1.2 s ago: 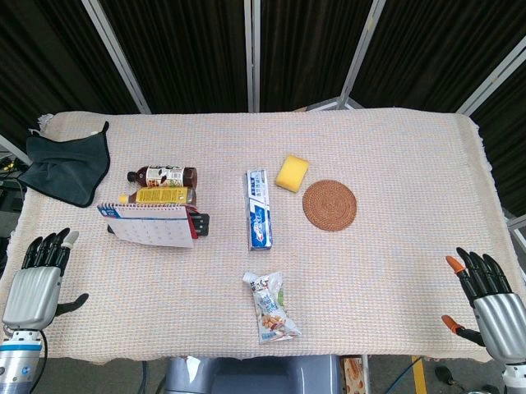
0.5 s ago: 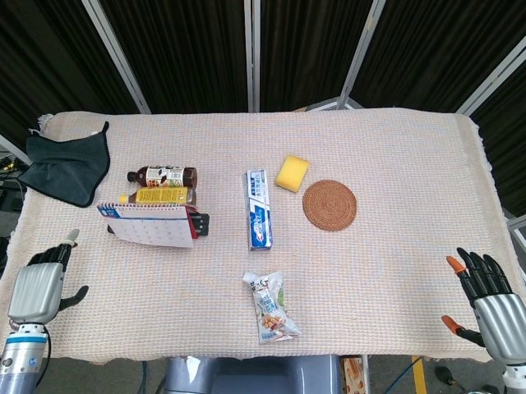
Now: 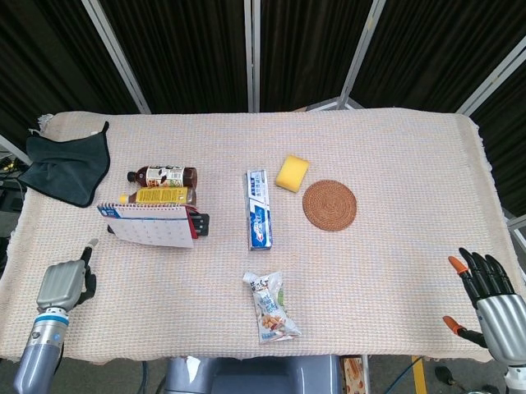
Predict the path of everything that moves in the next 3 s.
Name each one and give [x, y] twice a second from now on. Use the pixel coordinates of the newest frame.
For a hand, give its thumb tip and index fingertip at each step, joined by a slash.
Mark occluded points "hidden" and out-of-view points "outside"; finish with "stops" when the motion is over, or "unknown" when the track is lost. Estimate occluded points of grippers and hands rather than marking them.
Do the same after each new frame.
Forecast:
left robot hand: [93, 276]/[95, 240] [104, 270]/[108, 235] [117, 264]/[121, 230] [126, 260]/[131, 228] [127, 252]/[134, 223] [129, 239]/[135, 209] [120, 220]/[122, 179]

